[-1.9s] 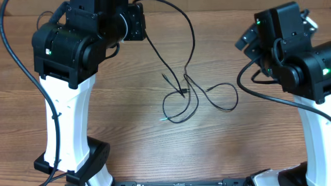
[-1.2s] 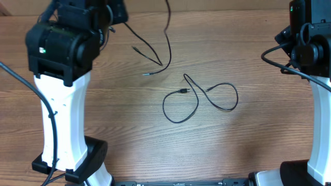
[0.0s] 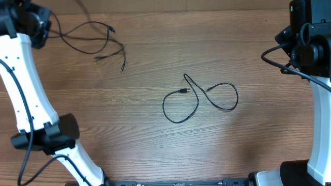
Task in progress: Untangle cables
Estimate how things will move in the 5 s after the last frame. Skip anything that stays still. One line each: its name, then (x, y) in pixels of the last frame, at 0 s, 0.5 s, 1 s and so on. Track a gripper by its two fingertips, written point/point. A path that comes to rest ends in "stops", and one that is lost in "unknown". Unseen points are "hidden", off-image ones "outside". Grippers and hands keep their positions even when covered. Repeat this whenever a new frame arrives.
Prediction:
long black cable with silver plugs: (85, 33) (70, 54) (58, 71) (57, 72) (57, 72) (57, 72) (57, 72) (57, 73) (59, 76) stops
robot's left gripper: (45, 29)/(45, 29) (11, 74)/(11, 74) outside/(5, 61) (41, 53)/(53, 40) (93, 57)/(110, 48) (97, 65)/(105, 61) (95, 63)/(95, 63) (94, 61)/(94, 61) (97, 81)/(101, 78) (92, 77)/(113, 64) (107, 46)/(133, 34)

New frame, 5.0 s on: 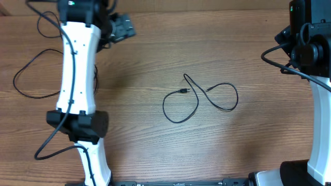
short black USB cable: (200, 99) (200, 99) (200, 99) (200, 99) (200, 99) (195, 86) (191, 73) (167, 70) (138, 69) (111, 67) (92, 89)
robot's left gripper: (107, 46)/(133, 34) (154, 54)/(182, 53) (155, 64)/(181, 62) (172, 74)/(198, 72) (182, 83)/(199, 81) (190, 80)/(192, 80) (189, 56)/(189, 56) (178, 29)/(178, 29) (135, 33)/(135, 33) (90, 33)/(90, 33) (58, 85)/(58, 85)

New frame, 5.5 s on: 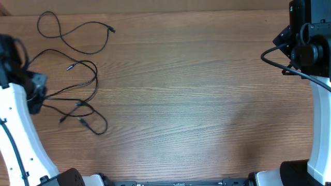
short black USB cable: (73, 113) (49, 126) (35, 131) (37, 129) (51, 124) (51, 125) (47, 129) (47, 130) (42, 126) (36, 117) (39, 115)
robot's left gripper: (38, 101)/(38, 101) (14, 121)/(14, 120) outside (5, 129)/(5, 129) (47, 118)/(47, 117) (24, 132)/(24, 132) (19, 145)/(23, 118) (45, 156)/(49, 130) (52, 139)/(53, 138) (9, 108)/(9, 108) (26, 123)/(35, 122)

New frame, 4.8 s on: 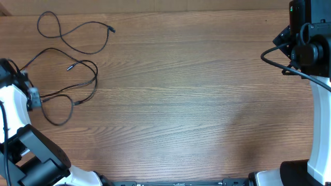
short black USB cable: (38, 114) (40, 116) (39, 118) (38, 118) (38, 118) (38, 118) (38, 118) (39, 118) (43, 120) (47, 122) (49, 126)
robot's left gripper: (25, 108)/(26, 108) (29, 125)/(39, 122) (34, 85)/(56, 76) (73, 86)/(91, 74) (93, 86)/(117, 77) (97, 97)/(104, 93) (72, 100)/(72, 100) (68, 114)/(68, 114) (75, 119)/(75, 119) (83, 138)/(83, 138) (84, 145)/(84, 145)

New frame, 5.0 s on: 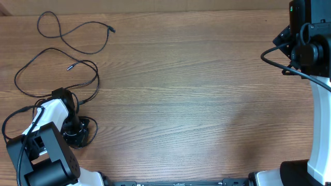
robot's left gripper: (84, 145)/(84, 145) (73, 130)/(84, 106) (97, 106)/(118, 93) (122, 102)/(145, 97) (142, 113)/(167, 116) (141, 110)/(166, 115) stops
robot's right gripper: (292, 40)/(320, 65) (292, 40)/(320, 65) (292, 40)/(320, 65) (284, 27)/(309, 53) (258, 45)/(286, 65) (262, 58)/(293, 77) (252, 83)/(281, 100) (249, 82)/(279, 99) (251, 74)/(280, 91) (257, 69)/(286, 84) (234, 91)/(261, 89)

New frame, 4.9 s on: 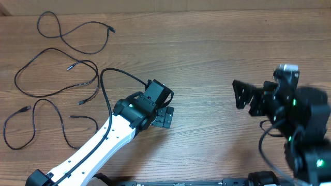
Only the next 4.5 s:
robot's right gripper: (236, 81)/(263, 81) (230, 113)/(255, 106) (227, 108)/(251, 99) (226, 109)/(250, 102) (228, 108)/(254, 102) (235, 106)/(262, 101) stops

